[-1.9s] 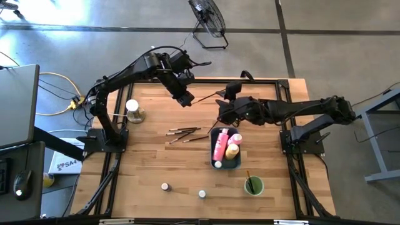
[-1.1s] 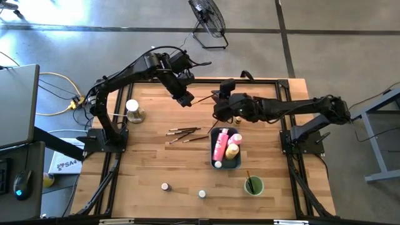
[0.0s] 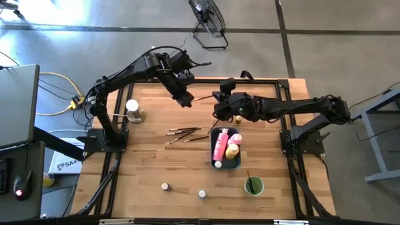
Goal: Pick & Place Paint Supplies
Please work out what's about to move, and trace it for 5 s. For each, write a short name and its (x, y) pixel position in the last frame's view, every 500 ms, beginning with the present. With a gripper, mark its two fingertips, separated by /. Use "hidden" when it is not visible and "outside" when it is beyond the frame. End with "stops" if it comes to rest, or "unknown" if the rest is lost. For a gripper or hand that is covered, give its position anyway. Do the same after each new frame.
thin brown paintbrush: (205, 97) (204, 98) (230, 87) (257, 76) (254, 87) (254, 90) (248, 94) (245, 96) stops
robot's left gripper: (190, 106)/(191, 107) (184, 99)/(187, 101) (181, 88)/(184, 90) (187, 81)/(190, 84) (206, 72)/(207, 76) (232, 76)/(229, 82) (240, 90)/(236, 97) (248, 94)/(244, 101) (248, 92)/(245, 100) (248, 92)/(245, 99) (247, 95)/(246, 96)
robot's right gripper: (213, 93)/(213, 93) (215, 92)/(215, 92) (237, 77)/(237, 77) (254, 88)/(254, 88) (253, 100)/(253, 100) (252, 104)/(252, 104) (245, 109)/(245, 108) stops

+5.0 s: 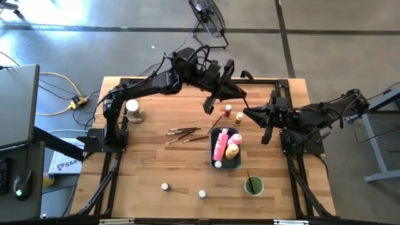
thin brown paintbrush: (244, 97) (243, 97) (244, 97) (244, 100) (245, 110) (243, 116) (241, 117) (241, 116) (243, 116) (245, 115) (249, 112)
robot's left gripper: (247, 95)/(246, 96) (246, 96)/(246, 97) (246, 97)/(246, 98) (246, 100)/(246, 100) (244, 104)/(243, 105) (241, 107)/(241, 107) (239, 109)/(239, 109) (241, 107)/(240, 108) (241, 108)/(241, 109) (242, 108)/(242, 109) (244, 103)/(242, 109)
robot's right gripper: (244, 110)/(244, 110) (243, 111)/(243, 111) (244, 111)/(245, 110) (251, 108)/(252, 104) (251, 113)/(252, 106) (247, 116)/(248, 110) (237, 117)/(238, 111) (237, 116)/(237, 109) (237, 113)/(237, 109) stops

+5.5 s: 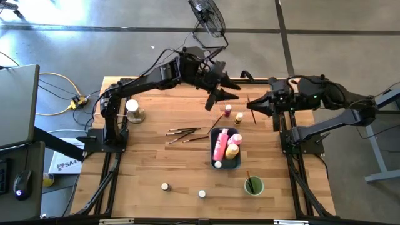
thin brown paintbrush: (252, 109) (255, 118) (258, 127) (260, 137) (260, 151) (264, 164) (265, 171) (262, 176) (259, 179) (254, 181) (251, 182)
robot's left gripper: (241, 89)/(239, 97) (230, 81)/(230, 89) (228, 76)/(228, 85) (227, 74)/(227, 83) (225, 73)/(226, 82) (225, 69)/(227, 78) (225, 69)/(227, 78) (225, 69)/(227, 77) (225, 69)/(227, 77) (225, 69)/(227, 77) (217, 70)/(219, 78)
robot's right gripper: (247, 106)/(247, 106) (252, 101)/(252, 101) (256, 115)/(256, 115) (257, 132)/(257, 132) (254, 145)/(254, 145) (260, 157)/(260, 157) (263, 168)/(263, 168) (259, 171)/(259, 171) (257, 173)/(257, 173) (254, 176)/(256, 171) (263, 167)/(263, 161)

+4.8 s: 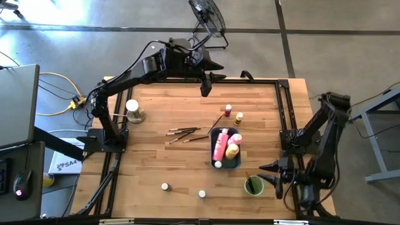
robot's left gripper: (223, 68)/(226, 76) (201, 71)/(204, 79) (188, 75)/(191, 85) (202, 94)/(204, 103) (196, 108)/(198, 117) (174, 98)/(178, 107) (163, 87)/(168, 95) (168, 94)/(172, 101) (176, 109)/(178, 117) (174, 108)/(172, 117) (165, 106)/(164, 114)
robot's right gripper: (258, 173)/(259, 167) (264, 155)/(264, 150) (263, 128)/(264, 122) (257, 116)/(258, 111) (251, 118)/(251, 112) (239, 109)/(239, 104) (227, 96)/(228, 92) (226, 90)/(227, 87) (226, 96)/(226, 91) stops

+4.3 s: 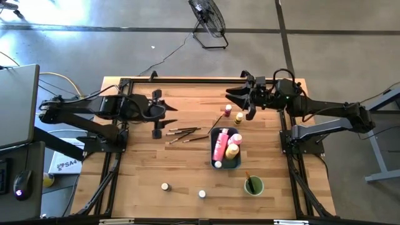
robot's left gripper: (178, 110)/(178, 119) (166, 104)/(165, 113) (166, 105)/(166, 112) (168, 99)/(170, 104) (169, 106)/(170, 113) (165, 110)/(166, 117) (167, 116)/(168, 123) (165, 122)/(166, 128) (169, 127)/(170, 133) stops

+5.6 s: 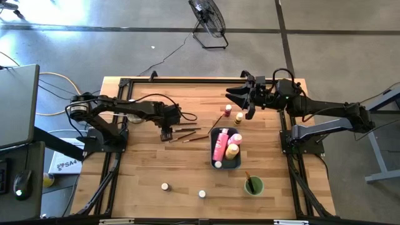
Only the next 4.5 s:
thin brown paintbrush: (182, 124) (182, 121) (182, 119) (182, 118) (182, 118) (183, 118) (183, 119) (185, 116) (188, 109) (197, 90)
robot's left gripper: (170, 124)/(171, 130) (169, 117)/(170, 123) (170, 116)/(171, 121) (169, 118)/(170, 124) (169, 121)/(169, 121) (169, 122)/(169, 122) (168, 123)/(168, 123) (173, 116)/(173, 116) (172, 109)/(172, 109) (179, 97)/(179, 97)
robot's right gripper: (226, 94)/(226, 90) (226, 95)/(226, 90) (226, 95)/(226, 91) (226, 95)/(226, 91) (226, 95)/(226, 91) (226, 95)/(226, 91) (226, 95)/(226, 91) (226, 97)/(226, 92) (229, 102)/(229, 96) (219, 105)/(220, 99)

